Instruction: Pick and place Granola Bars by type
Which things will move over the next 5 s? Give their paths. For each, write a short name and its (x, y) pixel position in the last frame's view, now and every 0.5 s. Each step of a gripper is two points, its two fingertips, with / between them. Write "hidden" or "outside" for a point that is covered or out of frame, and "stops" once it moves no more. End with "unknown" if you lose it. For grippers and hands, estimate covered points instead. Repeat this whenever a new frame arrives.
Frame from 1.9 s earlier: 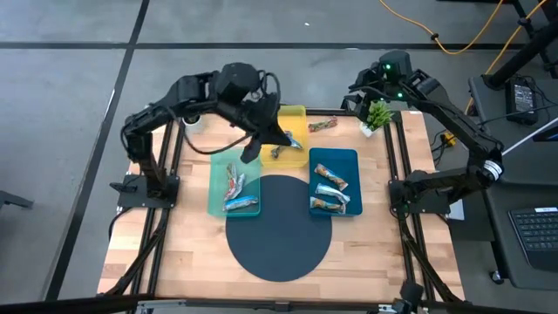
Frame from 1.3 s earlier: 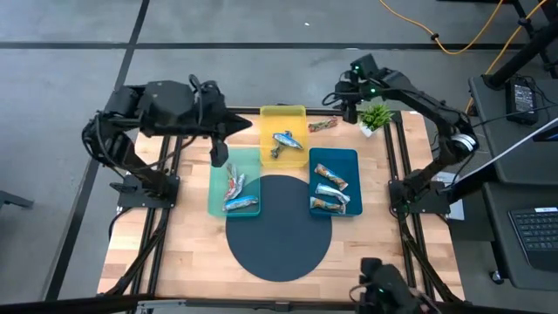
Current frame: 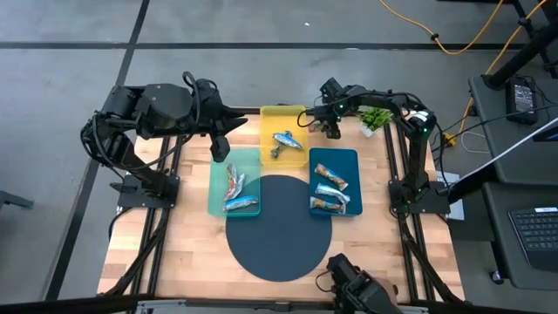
red and green granola bar: (323, 125) (322, 120) (325, 104) (329, 93) (325, 102) (316, 104) (313, 106) (312, 106) (311, 106) (295, 122) (266, 137)
robot's left gripper: (245, 115)/(247, 120) (245, 115)/(247, 120) (240, 109)/(243, 114) (252, 103)/(256, 109) (291, 102)/(296, 120) (311, 93)/(317, 114) (313, 96)/(316, 109) (314, 101)/(314, 102) (313, 102)/(313, 103) (300, 116)/(300, 117) (265, 134)/(266, 135)
robot's right gripper: (322, 131)/(321, 123) (321, 126)/(321, 126) (324, 106)/(324, 105) (328, 95)/(328, 94) (323, 106)/(323, 104) (316, 106)/(316, 105) (315, 108)/(315, 107) (314, 110)/(314, 109) (325, 105)/(322, 90) (336, 108)/(334, 91) (342, 115)/(341, 100)

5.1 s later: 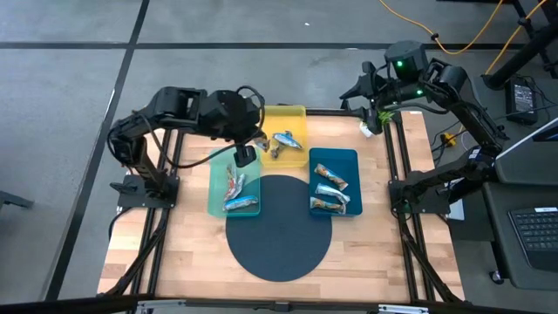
red and green granola bar: (260, 140) hidden hidden (242, 185) (240, 181) stops
robot's left gripper: (261, 133)/(262, 133) (251, 150)/(252, 150) (260, 168)/(260, 168) (259, 189)/(259, 189) (249, 170)/(250, 173) (235, 151)/(240, 161) (226, 157)/(226, 159) (211, 162)/(211, 162) (216, 173)/(216, 173) (218, 168)/(218, 168) (221, 168)/(221, 168)
robot's right gripper: (342, 115)/(341, 100) (342, 115)/(341, 100) (343, 116)/(342, 102) (346, 122)/(345, 107) (346, 122)/(345, 108) (347, 123)/(345, 109) (353, 136)/(352, 124) (367, 151)/(367, 150) (382, 152)/(382, 151) stops

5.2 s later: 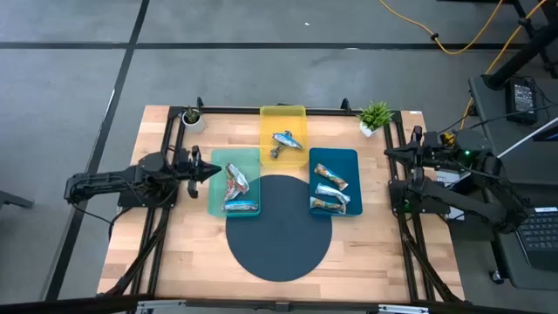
robot's right gripper: (384, 153)/(384, 152) (383, 152)/(383, 152) (363, 163)/(363, 163) (359, 179)/(359, 179) (351, 184)/(351, 184) stops

